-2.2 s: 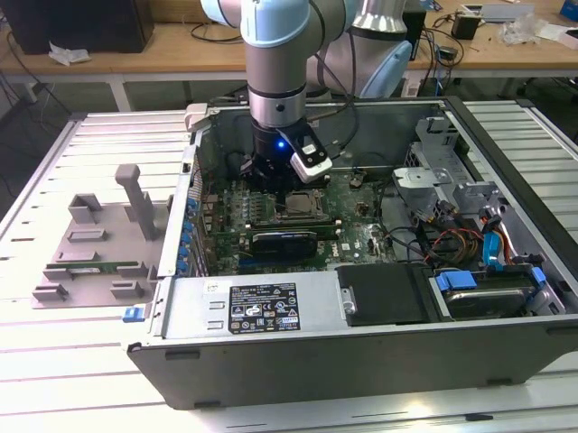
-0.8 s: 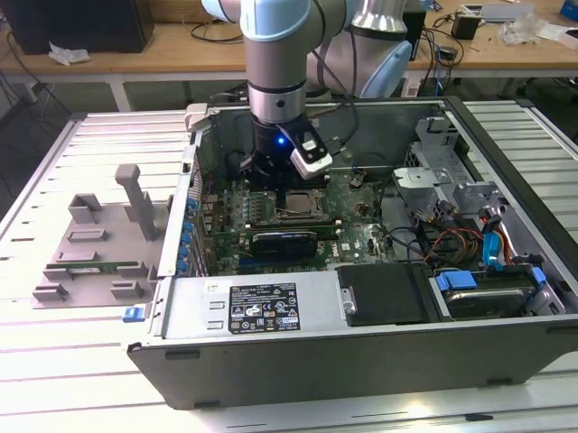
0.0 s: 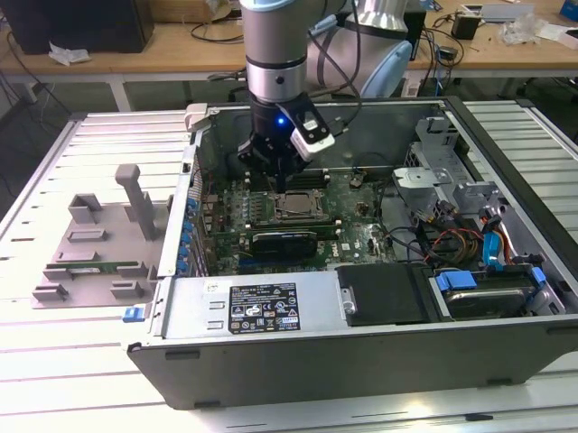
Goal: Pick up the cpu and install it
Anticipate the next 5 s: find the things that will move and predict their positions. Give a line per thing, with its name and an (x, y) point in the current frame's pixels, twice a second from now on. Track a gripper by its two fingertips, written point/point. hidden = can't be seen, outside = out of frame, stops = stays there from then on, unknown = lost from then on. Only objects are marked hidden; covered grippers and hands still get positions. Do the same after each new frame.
gripper: (281, 190)/(281, 190) (281, 187)/(281, 188) (285, 187)/(284, 187) (288, 188)/(288, 188) (302, 189)/(302, 189) (303, 187)/(303, 187) (303, 187)/(303, 187) (303, 187)/(303, 187) (303, 187)/(303, 187) (297, 186)/(297, 186) (290, 185)/(290, 185)

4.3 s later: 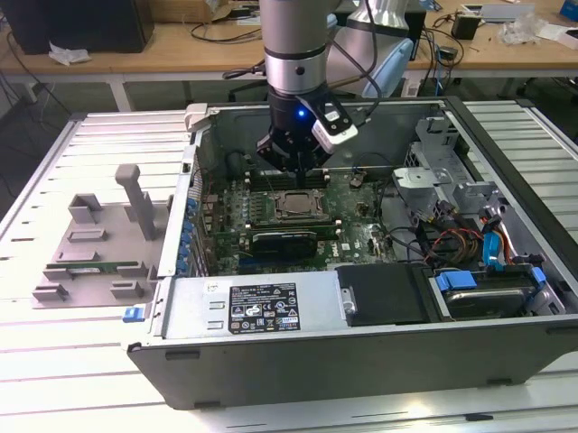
gripper: (299, 186)/(299, 186) (294, 186)/(293, 186) (285, 185)/(285, 185) (279, 184)/(279, 184) (273, 184)/(273, 184) (266, 184)/(266, 184) (265, 184)/(265, 184) (259, 182)/(259, 182) (259, 182)/(259, 182) (256, 179)/(256, 179) (255, 174)/(255, 175)

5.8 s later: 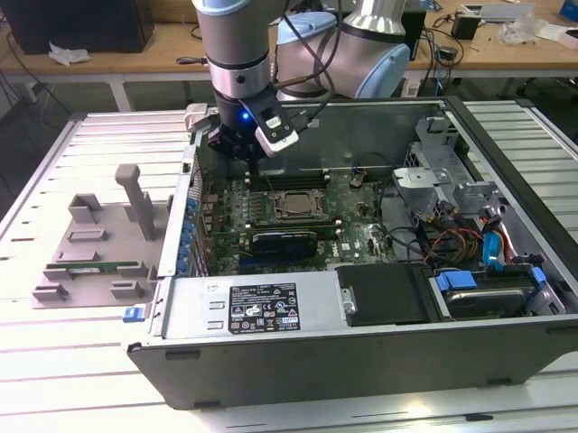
thin metal CPU socket locking lever: (271, 185) (276, 185) (280, 184) (285, 184) (290, 183) stops
gripper: (255, 170)/(254, 170) (262, 170)/(262, 170) (273, 171)/(272, 171) (281, 172)/(281, 173) (283, 173)/(282, 173) (287, 174)/(287, 174) (288, 178)/(288, 178) (294, 180)/(294, 181) stops

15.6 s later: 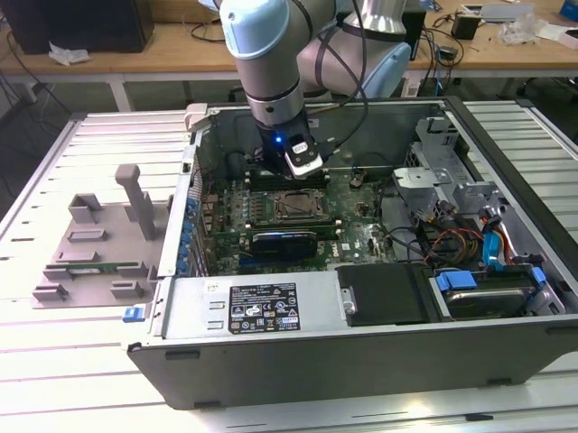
gripper: (299, 186)/(299, 186) (299, 184)/(299, 184) (295, 187)/(294, 187) (291, 191)/(291, 191) (291, 191)/(290, 191) (289, 192)/(289, 192) (289, 195)/(288, 195) (294, 196)/(294, 196) (297, 197)/(296, 197) (295, 201)/(294, 201) (297, 203)/(296, 203)

